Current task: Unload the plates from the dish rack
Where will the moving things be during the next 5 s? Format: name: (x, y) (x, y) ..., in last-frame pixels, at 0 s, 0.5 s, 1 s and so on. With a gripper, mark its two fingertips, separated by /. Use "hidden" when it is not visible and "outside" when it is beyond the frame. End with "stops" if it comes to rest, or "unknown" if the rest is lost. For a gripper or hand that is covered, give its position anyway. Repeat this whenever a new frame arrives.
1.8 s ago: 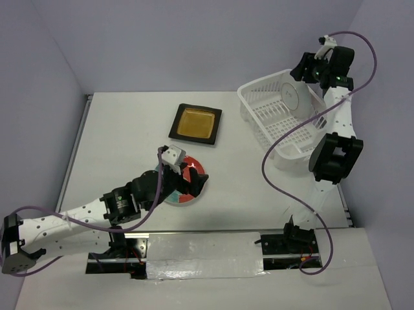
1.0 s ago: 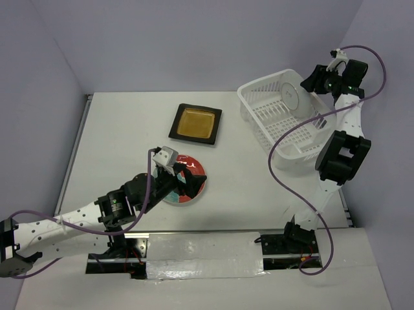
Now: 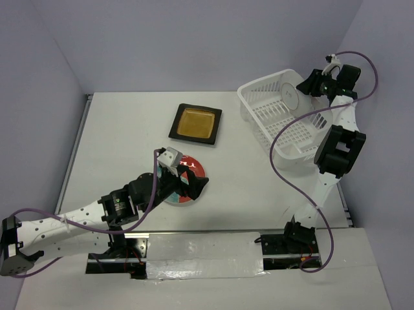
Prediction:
red and teal floral plate: (296, 96) (295, 95) (295, 95) (295, 95) (294, 95) (296, 90) (294, 81) (266, 78) (216, 85) (192, 108) (186, 141)
robot's left gripper: (188, 166)/(207, 177) (188, 167)/(208, 178) (188, 167)/(208, 177) (189, 166)/(209, 177) (190, 167)/(210, 178) (191, 167)/(211, 178) (191, 167)/(211, 178) (182, 163)/(202, 170) (149, 160)/(166, 163) (141, 160)/(157, 161) (140, 161)/(154, 163)
robot's right gripper: (297, 87)/(302, 87) (297, 85)/(297, 85) (296, 86)/(297, 86) (296, 86)/(297, 86) (295, 86)/(296, 86) (297, 82)/(297, 82) (296, 75)/(297, 75) (268, 67)/(269, 67) (224, 74)/(224, 73) (187, 140)/(187, 139) (176, 164)/(176, 163)

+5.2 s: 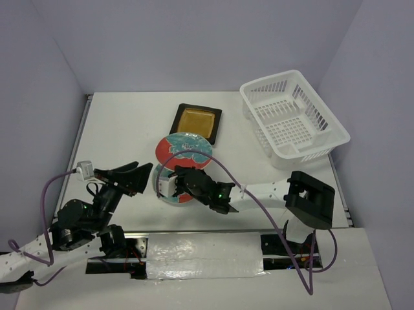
red and teal floral plate: (184, 152) (176, 163) (179, 168) (180, 173) (181, 177) (180, 179) (179, 181) (178, 183) (178, 182) (180, 179) (180, 179)
robot's left gripper: (137, 162)/(151, 163) (132, 165)/(144, 163) (130, 166)/(142, 163) (130, 165)/(142, 162) (130, 165)/(143, 162) (129, 165)/(141, 162) (129, 165)/(141, 162) (129, 165)/(141, 162) (128, 165)/(140, 162) (128, 165)/(140, 162) (134, 163)/(149, 161)
robot's right gripper: (175, 167)/(175, 167) (168, 180)/(168, 180) (170, 186)/(170, 185) (171, 190)/(171, 190) (173, 194)/(173, 194) (171, 196)/(171, 193) (171, 200)/(171, 195) (166, 205)/(166, 194) (166, 205)/(166, 192) (168, 203)/(169, 190) (170, 189)/(180, 167)

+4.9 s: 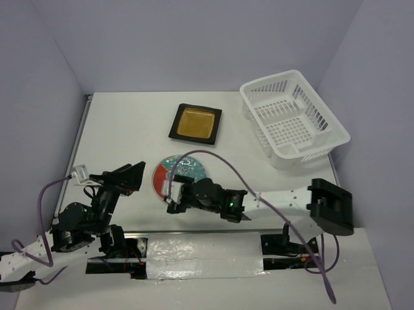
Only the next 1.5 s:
robot's left gripper: (130, 164)/(143, 161) (155, 161)/(176, 164) (177, 160)/(198, 171) (177, 160)/(199, 171)
robot's right gripper: (166, 198)/(171, 180) (219, 158)/(239, 150) (237, 158)/(260, 157) (247, 157)/(269, 157)

